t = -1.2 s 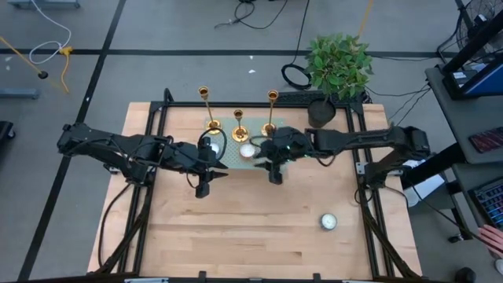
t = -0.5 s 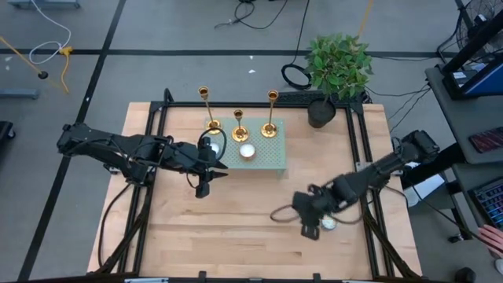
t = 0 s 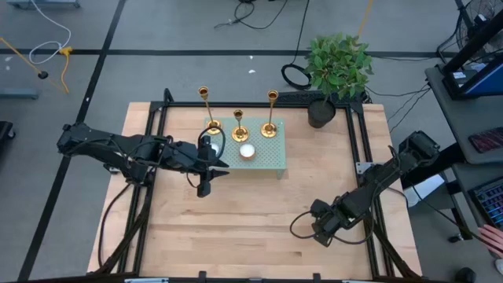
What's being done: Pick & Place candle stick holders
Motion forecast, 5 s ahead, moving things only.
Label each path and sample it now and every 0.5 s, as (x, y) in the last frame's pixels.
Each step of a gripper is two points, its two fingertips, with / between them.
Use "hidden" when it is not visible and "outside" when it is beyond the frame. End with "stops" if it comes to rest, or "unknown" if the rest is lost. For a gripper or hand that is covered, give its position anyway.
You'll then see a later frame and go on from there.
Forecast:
white candle in blue-grey holder: hidden hidden hidden hidden hidden hidden hidden hidden hidden (301, 213) (275, 178)
robot's right gripper: (324, 229)/(327, 223) (321, 229)/(325, 223) (321, 227)/(322, 224) (321, 228)/(323, 224) (319, 227)/(319, 226) (321, 229)/(321, 229) (319, 230)/(319, 225) (320, 232)/(321, 226) (321, 227)/(321, 227) (297, 222)/(297, 222) (275, 186)/(275, 186)

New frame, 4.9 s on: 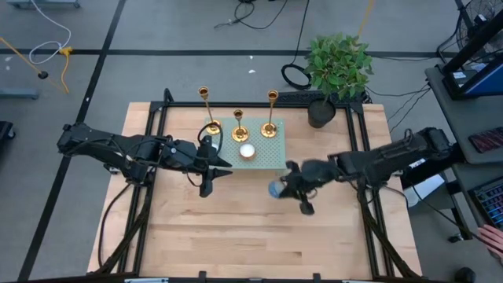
white candle in blue-grey holder: (277, 189) (272, 154) stops
robot's left gripper: (232, 166)/(232, 172) (232, 166)/(232, 172) (232, 166)/(232, 172) (232, 166)/(232, 172) (225, 163)/(225, 169) (196, 147)/(196, 153) (200, 162)/(200, 168) (200, 166)/(200, 172) stops
robot's right gripper: (279, 197)/(279, 197) (271, 159)/(271, 159) (272, 160)/(272, 160) (268, 160)/(268, 156) (273, 154)/(273, 147) (296, 162)/(295, 155) (313, 171)/(311, 164) (318, 172)/(316, 166) (322, 173)/(320, 167) (320, 176)/(318, 170) (319, 176)/(317, 170)

